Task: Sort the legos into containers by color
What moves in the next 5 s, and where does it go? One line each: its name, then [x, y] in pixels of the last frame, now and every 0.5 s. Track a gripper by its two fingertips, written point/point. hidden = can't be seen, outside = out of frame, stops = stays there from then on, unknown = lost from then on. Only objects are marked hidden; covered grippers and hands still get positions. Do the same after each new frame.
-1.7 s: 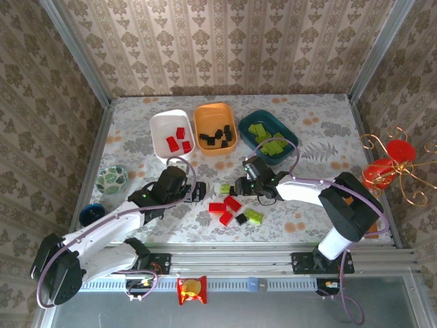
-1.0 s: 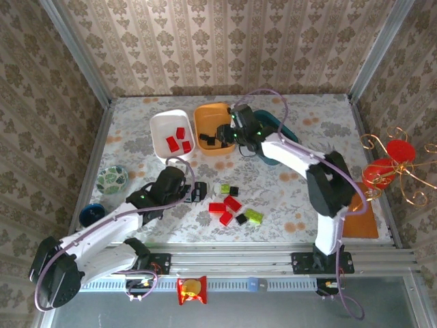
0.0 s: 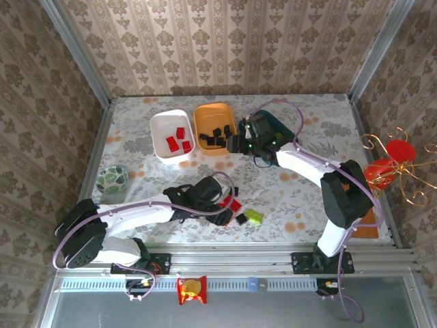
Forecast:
red lego brick: hidden hidden [231, 201] [212, 177] hidden hidden [183, 140] stops
robot's left gripper: [212, 205]/[228, 214] [220, 214]/[230, 223] [222, 215]/[227, 220] [190, 155]/[198, 157] [183, 133]/[190, 133] [172, 129]/[193, 128] [177, 152]/[201, 154] [173, 164]/[197, 165] [174, 165]/[197, 166] [173, 166]/[196, 167] [175, 169]/[198, 170]
robot's right gripper: [230, 144]/[245, 145] [241, 147]/[256, 148] [245, 149]/[259, 151] [246, 150]/[260, 152] [248, 151]/[262, 154] [242, 164]/[257, 164] [218, 181]/[232, 177] [219, 189]/[231, 184] [219, 189]/[225, 186] [229, 157]/[235, 155] [265, 128]/[276, 129]

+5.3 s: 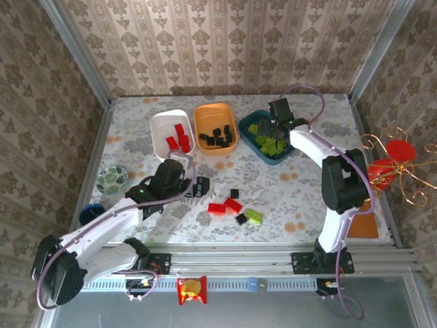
red lego brick: [233, 205] [233, 205] [233, 206] [232, 206] [232, 206] [232, 206] [232, 206] hidden hidden [217, 169] [181, 137]
black lego brick: [234, 193] hidden hidden hidden hidden hidden hidden [214, 130] [214, 130] [214, 130] hidden
robot's left gripper: [183, 178]/[206, 181] [220, 191]/[236, 201] [226, 191]/[237, 198] [227, 190]/[233, 194] [217, 146]/[224, 147] [210, 127]/[225, 129] [199, 126]/[222, 129] [178, 158]/[201, 159] [174, 163]/[197, 163] [169, 175]/[192, 175] [167, 178]/[191, 178]
robot's right gripper: [263, 129]/[279, 131] [262, 153]/[278, 155] [267, 153]/[283, 156] [268, 155]/[284, 157] [268, 156]/[284, 158] [261, 161]/[277, 163] [236, 190]/[251, 185] [226, 210]/[238, 201] [233, 209]/[237, 205] [216, 176]/[222, 173] [183, 139]/[188, 137]

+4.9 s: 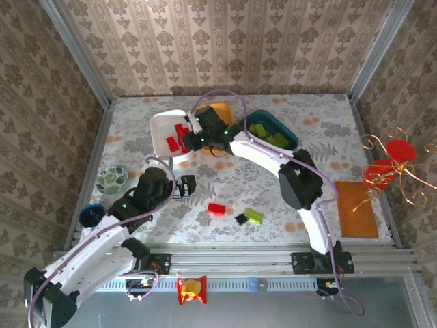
red lego brick: [184, 135] [169, 145] [163, 148] [163, 148] [163, 148] [163, 148] [163, 148] hidden hidden hidden hidden
red lego brick: [216, 209] [216, 209] [216, 209] hidden hidden hidden hidden hidden hidden hidden [168, 133]
robot's left gripper: [168, 177]/[191, 177] [168, 178]/[191, 178] [186, 187]/[208, 192] [209, 201]/[227, 212] [210, 203]/[226, 213] [211, 204]/[224, 212] [191, 160]/[206, 163] [164, 130]/[179, 129] [162, 123]/[183, 121] [182, 147]/[206, 148] [172, 158]/[196, 158]
robot's right gripper: [185, 141]/[191, 139] [178, 142]/[191, 139] [205, 148]/[219, 145] [231, 165]/[245, 162] [236, 162]/[251, 160] [237, 161]/[253, 159] [238, 162]/[254, 160] [240, 162]/[255, 160] [244, 173]/[260, 172] [234, 203]/[247, 198] [238, 232]/[249, 223]

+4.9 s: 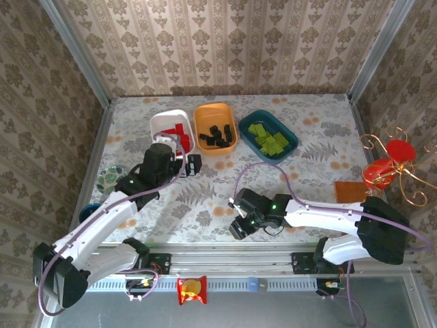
robot's left gripper: [172, 156]/[196, 157] [172, 159]/[197, 159] [173, 160]/[197, 160] [174, 162]/[198, 163] [174, 171]/[197, 171] [178, 175]/[202, 176] [183, 178]/[206, 180] [186, 179]/[209, 182] [183, 179]/[206, 181] [185, 183]/[208, 185] [189, 185]/[212, 187]
robot's right gripper: [235, 230]/[246, 222] [237, 224]/[249, 216] [235, 219]/[245, 212] [236, 216]/[241, 212] [233, 196]/[239, 193] [214, 134]/[221, 133] [209, 128]/[218, 128] [214, 138]/[228, 138] [231, 171]/[247, 168] [248, 200]/[264, 198] [246, 207]/[261, 204]

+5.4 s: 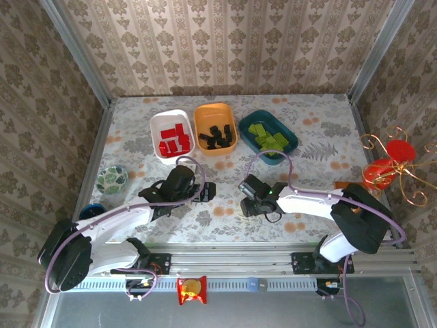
long green lego brick: hidden [250, 186] [264, 134] [261, 140] stops
robot's left gripper: [189, 184]/[212, 187] [190, 185]/[212, 188] [190, 186]/[212, 189] [190, 187]/[212, 189] [175, 169]/[200, 171] [137, 162]/[163, 157] [125, 159]/[149, 157] [126, 156]/[150, 154] stops
robot's right gripper: [247, 208]/[258, 205] [243, 198]/[250, 195] [266, 138]/[272, 138] [264, 133]/[280, 136] [260, 142]/[285, 144] [273, 149]/[297, 155] [276, 150]/[300, 156] [270, 150]/[294, 153] [280, 156]/[303, 158] [293, 147]/[318, 150] [301, 149]/[325, 153]

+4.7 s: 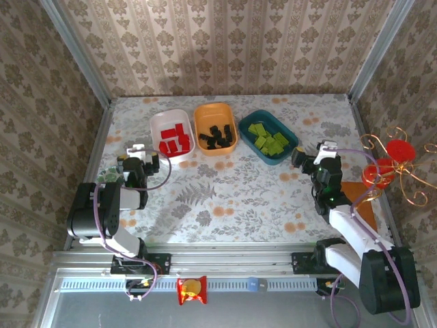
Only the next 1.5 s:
robot's right gripper: [300, 148]/[325, 152] [301, 149]/[325, 152] [293, 153]/[316, 154] [293, 153]/[316, 153]

